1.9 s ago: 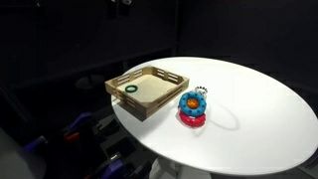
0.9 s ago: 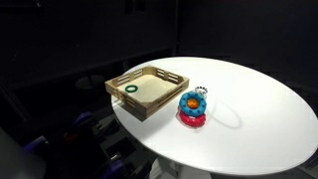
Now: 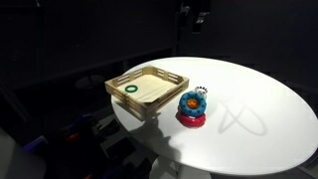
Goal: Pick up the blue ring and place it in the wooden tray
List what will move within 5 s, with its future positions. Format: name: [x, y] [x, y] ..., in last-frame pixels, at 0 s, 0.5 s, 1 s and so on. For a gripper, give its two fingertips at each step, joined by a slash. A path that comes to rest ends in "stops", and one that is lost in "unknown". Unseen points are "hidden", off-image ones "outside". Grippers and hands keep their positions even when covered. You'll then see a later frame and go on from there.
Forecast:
gripper: [196, 33]/[183, 30] [198, 37]/[185, 33] [197, 52]/[186, 46] [202, 75]/[192, 66] [200, 92]/[191, 81] [195, 97]/[187, 87] [191, 101]/[184, 90] [191, 102]/[184, 92] [190, 103]/[185, 95] [189, 103]/[185, 97] [189, 101]/[187, 98]

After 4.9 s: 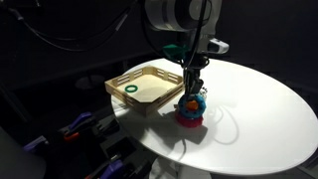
blue ring: [192, 105] [195, 100] [187, 88] [177, 76] [165, 72] [157, 72] [155, 76] [156, 80] [158, 85] [158, 88] [157, 88]
gripper: [189, 101]/[187, 98] [192, 97]/[190, 93] [188, 83]/[186, 80] [175, 72]/[173, 69] [162, 68]/[161, 64] [155, 68]/[154, 65] [153, 72]/[152, 70] [154, 78]/[153, 75] [156, 81]/[155, 79] [158, 83]/[156, 77] [163, 83]/[160, 75]

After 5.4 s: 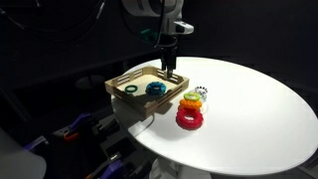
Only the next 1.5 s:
gripper: [169, 78]/[164, 71] [172, 67]/[163, 62] [173, 50]/[161, 47] [174, 26]/[159, 26]

